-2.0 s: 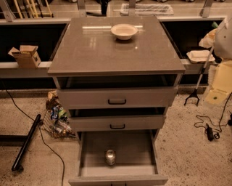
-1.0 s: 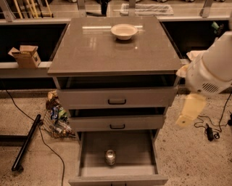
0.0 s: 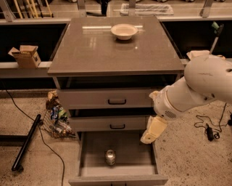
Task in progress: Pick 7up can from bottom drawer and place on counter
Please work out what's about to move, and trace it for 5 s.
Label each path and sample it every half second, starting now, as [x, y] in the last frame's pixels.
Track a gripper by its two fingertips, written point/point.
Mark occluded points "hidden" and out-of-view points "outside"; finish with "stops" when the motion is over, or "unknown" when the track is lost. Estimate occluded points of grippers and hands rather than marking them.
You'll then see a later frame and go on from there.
robot gripper: [145, 141]/[150, 95] [138, 150]/[145, 107] [131, 158]/[139, 120] [125, 165]/[134, 129] [121, 168]/[130, 133] [120, 169]/[129, 136] [116, 170]/[128, 141] [113, 171]/[125, 144] [110, 172]/[122, 147] [108, 170]/[121, 146] [107, 169]/[119, 145]

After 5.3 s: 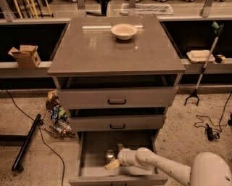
7up can: [111, 157] [111, 157] [111, 157] [111, 156] [114, 153] [115, 152] [122, 150] [133, 145] [141, 138] [143, 136] [148, 130]
robot gripper: [106, 167]/[119, 145] [106, 165]/[117, 146] [107, 160]/[111, 150] [107, 159]/[111, 150] [110, 157]/[114, 146] [112, 156]/[115, 145] [119, 155]/[121, 143] [131, 152]/[131, 137] [142, 146]/[138, 129] [144, 143]/[140, 127] [149, 137]/[144, 121]

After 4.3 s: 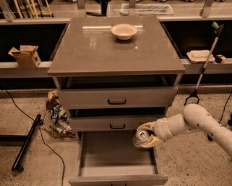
7up can: [141, 138] [146, 132] [152, 125] [157, 117] [163, 109] [167, 86] [168, 62] [167, 48] [164, 48] [161, 47] [157, 49]
robot gripper: [142, 146]/[138, 129] [147, 139]/[143, 123] [153, 131]/[147, 115] [159, 123]/[152, 107] [166, 114]/[157, 99] [168, 89]/[160, 75] [168, 65]/[162, 50] [166, 51]/[163, 35] [161, 49]/[160, 35] [156, 47]/[157, 36] [151, 47]/[154, 38]

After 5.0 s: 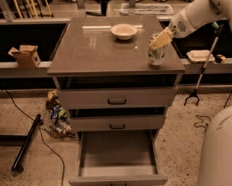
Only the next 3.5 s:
7up can: [157, 49] [154, 48] [152, 47] stops
robot gripper: [151, 47]/[154, 38] [148, 45]/[151, 36] [147, 44]/[150, 36] [146, 44]/[149, 36] [146, 44]/[149, 36] [145, 46]/[150, 35] [143, 47]/[150, 34] [152, 43]/[158, 31]

